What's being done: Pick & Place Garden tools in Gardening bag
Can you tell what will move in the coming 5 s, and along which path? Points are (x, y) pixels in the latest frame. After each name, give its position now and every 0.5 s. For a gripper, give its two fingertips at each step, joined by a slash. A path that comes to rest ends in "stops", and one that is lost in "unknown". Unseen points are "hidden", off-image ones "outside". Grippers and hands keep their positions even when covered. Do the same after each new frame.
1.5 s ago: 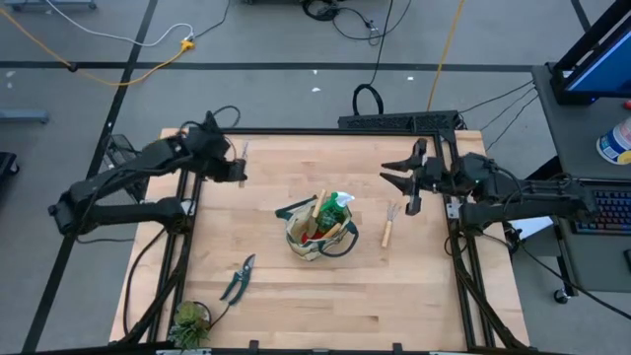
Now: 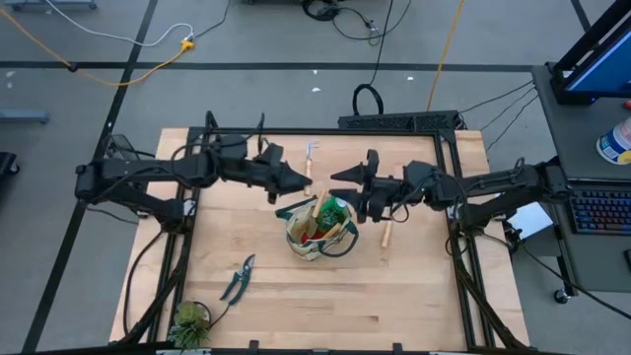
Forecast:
wooden-handled hand rake: (309, 169) (316, 177) (323, 185) (328, 191) (329, 190) (330, 188) (332, 187) (338, 186) (344, 185) (329, 200) (316, 213)
robot's left gripper: (311, 185)/(312, 183) (321, 196)/(322, 193) (321, 203)/(322, 200) (332, 210)/(333, 207) (332, 207)/(333, 204) (332, 204)/(333, 201) (331, 197)/(333, 189) (319, 157)/(319, 155) (284, 145)/(285, 150) (268, 159)/(269, 167) (261, 162)/(263, 171)
robot's right gripper: (329, 191)/(330, 177) (322, 192)/(323, 178) (322, 192)/(323, 178) (322, 192)/(323, 178) (322, 191)/(324, 179) (323, 195)/(323, 190) (323, 191)/(324, 186) (329, 176)/(330, 171) (334, 186)/(335, 181) (321, 201)/(321, 197) (305, 219)/(304, 215)

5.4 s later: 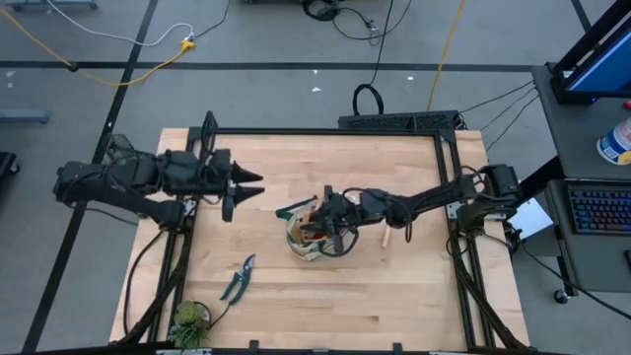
robot's left gripper: (264, 178)/(265, 189) (272, 207)/(272, 217) (271, 212)/(271, 222) stops
robot's right gripper: (300, 226)/(299, 222) (300, 227)/(300, 223) (300, 228)/(300, 222) (300, 228)/(299, 218) (299, 224)/(300, 213) (299, 222)/(300, 211) (295, 228)/(296, 213) (297, 218)/(299, 203) (293, 222)/(295, 207) stops

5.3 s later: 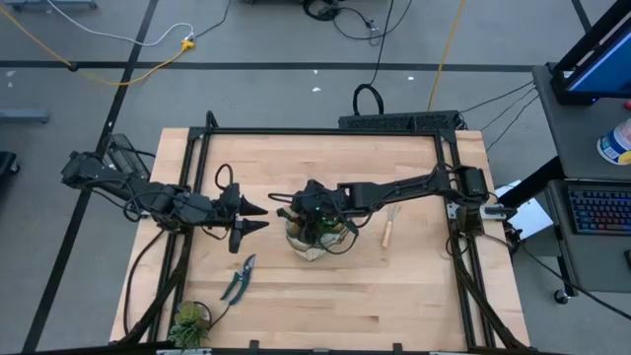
wooden-handled hand rake: (299, 223) (290, 222) (289, 218) (289, 219) (286, 214) (283, 211) (280, 209) stops
canvas gardening bag: (317, 229) (309, 224) (304, 222) (304, 222) (298, 218) (293, 217) stops
robot's right gripper: (291, 220)/(292, 212) (282, 220)/(283, 216) (279, 214)/(280, 210) (279, 214)/(280, 210) (280, 214)/(282, 209) (277, 208)/(278, 204) (275, 207)/(277, 203) (269, 203)/(270, 200) (267, 194)/(268, 191) (275, 198)/(276, 194) (275, 200)/(277, 194)

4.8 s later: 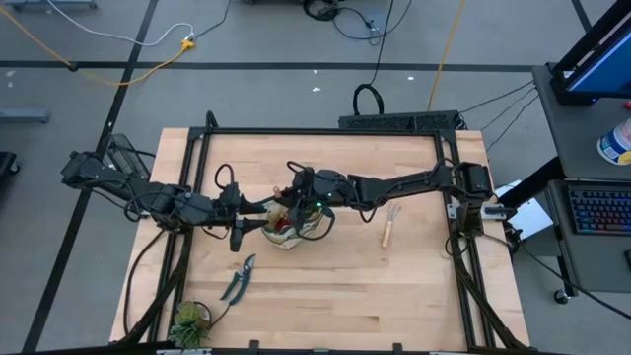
robot's right gripper: (275, 199)/(277, 195) (274, 201)/(277, 193) (275, 200)/(277, 189) (314, 215)/(314, 204) (362, 216)/(360, 206) (378, 220)/(374, 210) (392, 232)/(386, 224) (395, 236)/(388, 229) (391, 238)/(384, 232) stops

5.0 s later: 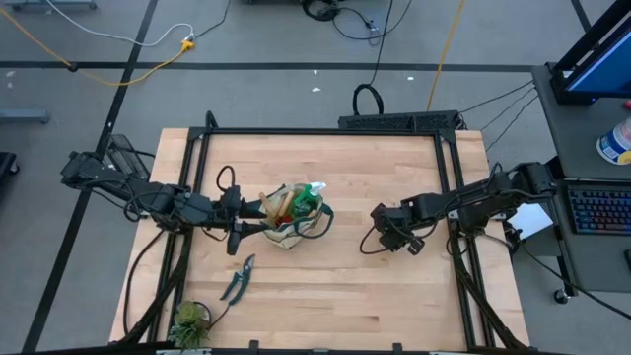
wooden-handled hand fork: hidden (386, 235) (364, 232) (343, 226) (323, 207) (305, 197) (287, 200) (277, 202) (275, 203) (274, 206) (273, 210)
robot's right gripper: (390, 240)/(383, 234) (381, 239)/(379, 236) (357, 239)/(356, 235) (330, 225)/(329, 221) (326, 200)/(324, 196) (300, 187)/(299, 182) (278, 190)/(278, 186) (274, 196)/(274, 192) stops

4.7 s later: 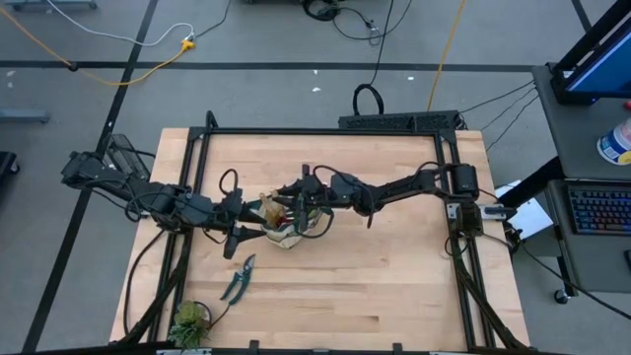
robot's left gripper: (267, 223)/(267, 234) (267, 222)/(267, 234) (267, 222)/(267, 234) (268, 222)/(267, 233) (268, 228)/(267, 237) (259, 253)/(255, 261) (241, 281)/(239, 285) (226, 288)/(234, 290) (230, 286)/(237, 290) (222, 281)/(231, 285) (222, 282)/(231, 286)
robot's right gripper: (273, 197)/(273, 193) (272, 202)/(273, 195) (272, 206)/(273, 197) (278, 212)/(276, 203) (306, 207)/(306, 207) (351, 198)/(351, 198) (371, 195)/(371, 195) stops

